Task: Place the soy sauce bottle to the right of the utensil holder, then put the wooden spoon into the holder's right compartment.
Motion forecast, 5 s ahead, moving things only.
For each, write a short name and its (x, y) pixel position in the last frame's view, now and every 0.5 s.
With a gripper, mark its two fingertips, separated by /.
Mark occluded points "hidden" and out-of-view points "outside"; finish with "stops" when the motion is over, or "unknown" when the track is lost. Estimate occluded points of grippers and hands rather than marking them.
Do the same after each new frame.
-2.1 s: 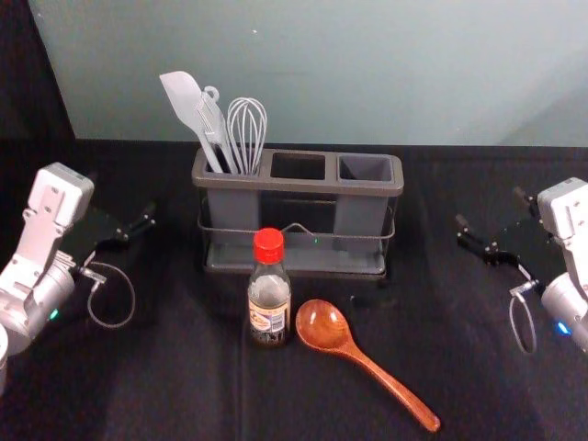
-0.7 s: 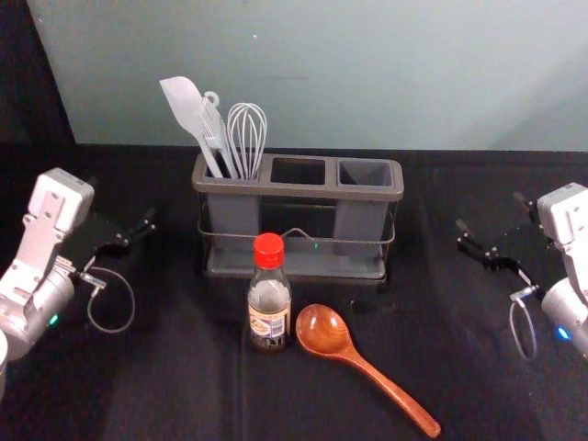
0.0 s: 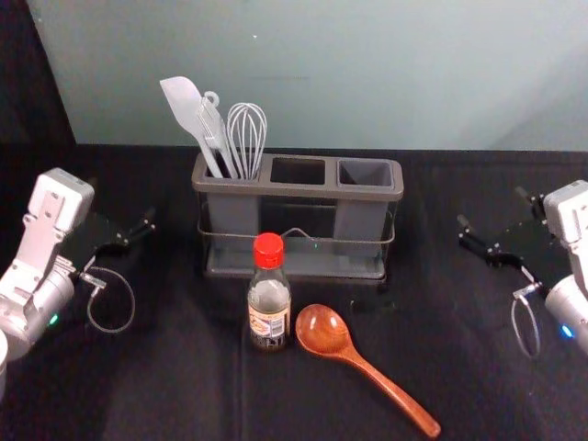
soy sauce bottle with red cap: (269, 295) (269, 295) (269, 295) (269, 295) (269, 295) (269, 295) (269, 295) (268, 296) (268, 297) (271, 294) (333, 277)
robot's right gripper: (461, 222)/(514, 194) (476, 201)/(534, 171) (485, 225)/(540, 191) (398, 299)/(436, 246) (311, 305)/(343, 249) (265, 293)/(296, 240) (249, 287)/(280, 236) (251, 281)/(277, 240) (259, 270)/(271, 250) (261, 268)/(273, 248) (311, 243)/(324, 223)

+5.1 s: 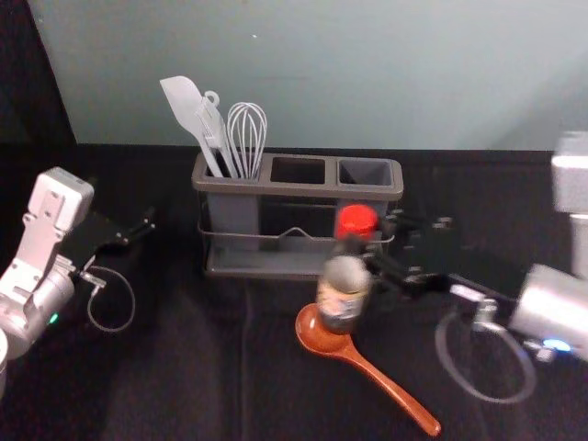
soy sauce bottle with red cap: (346, 274) (451, 259) (464, 233) (451, 224) (436, 220) (422, 217) stops
robot's right gripper: (334, 242)/(348, 222) (470, 228)/(487, 212) (477, 204)/(495, 191) (446, 185)/(463, 174) (432, 186)/(449, 176) (426, 185)/(442, 175) (421, 187)/(447, 171) (414, 193)/(456, 167) (419, 189)/(461, 162) (435, 157)/(483, 120) (362, 211)/(405, 163)

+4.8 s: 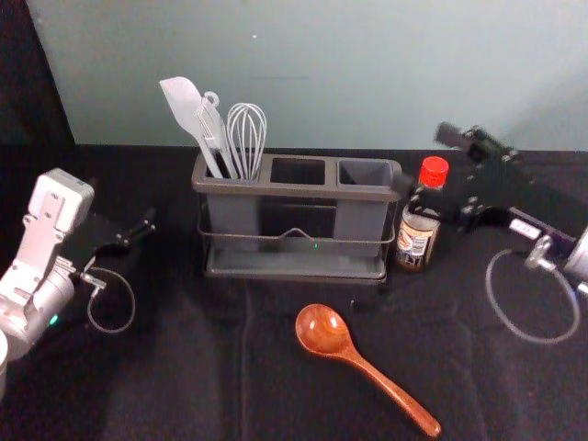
wooden spoon: (359, 360) (359, 360) (359, 360) (359, 360) (359, 360) (359, 360) (359, 360) (359, 358) (360, 350) (361, 342) (365, 289)
robot's right gripper: (401, 176)/(445, 130) (314, 289)/(354, 242) (315, 342)/(353, 298) (313, 352)/(348, 307) (302, 353)/(336, 308) (302, 353)/(336, 308) (301, 354)/(334, 308) (297, 349)/(330, 304) (299, 347)/(329, 307) (301, 343)/(329, 306) (301, 279)/(335, 240)

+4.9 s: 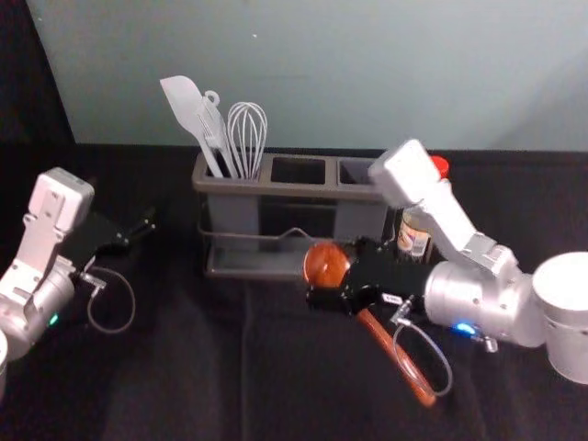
wooden spoon: (361, 313) (379, 195) (379, 103) (353, 69) (336, 72) (339, 84) (352, 97) (364, 116) (368, 147) (364, 162) (361, 171)
robot's right gripper: (301, 298)/(333, 260) (321, 163)/(368, 125) (332, 52)/(386, 19) (304, 18)/outside (285, 32)/(331, 1) (287, 45)/(332, 15) (305, 57)/(353, 26) (332, 74)/(381, 41) (339, 110)/(386, 80) (334, 128)/(378, 100) (332, 141)/(376, 113)

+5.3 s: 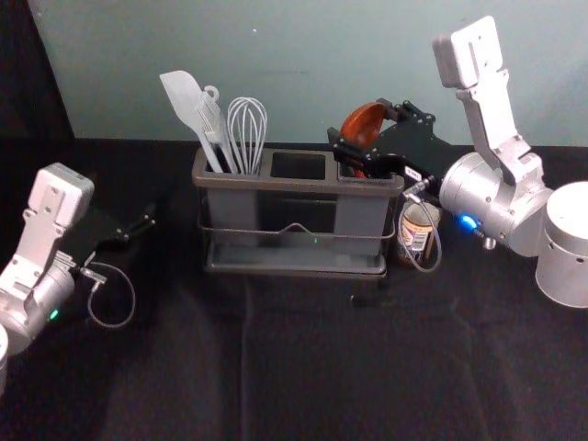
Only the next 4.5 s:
wooden spoon: (361, 171) (356, 172) (349, 171) stops
robot's right gripper: (333, 141)/(377, 113) (329, 143)/(381, 110) (329, 141)/(382, 107) (355, 123)/(415, 90) (409, 173)/(475, 137) (452, 237)/(518, 203) (453, 269)/(516, 243) (445, 284)/(506, 260) (441, 292)/(500, 271) (441, 292)/(500, 270)

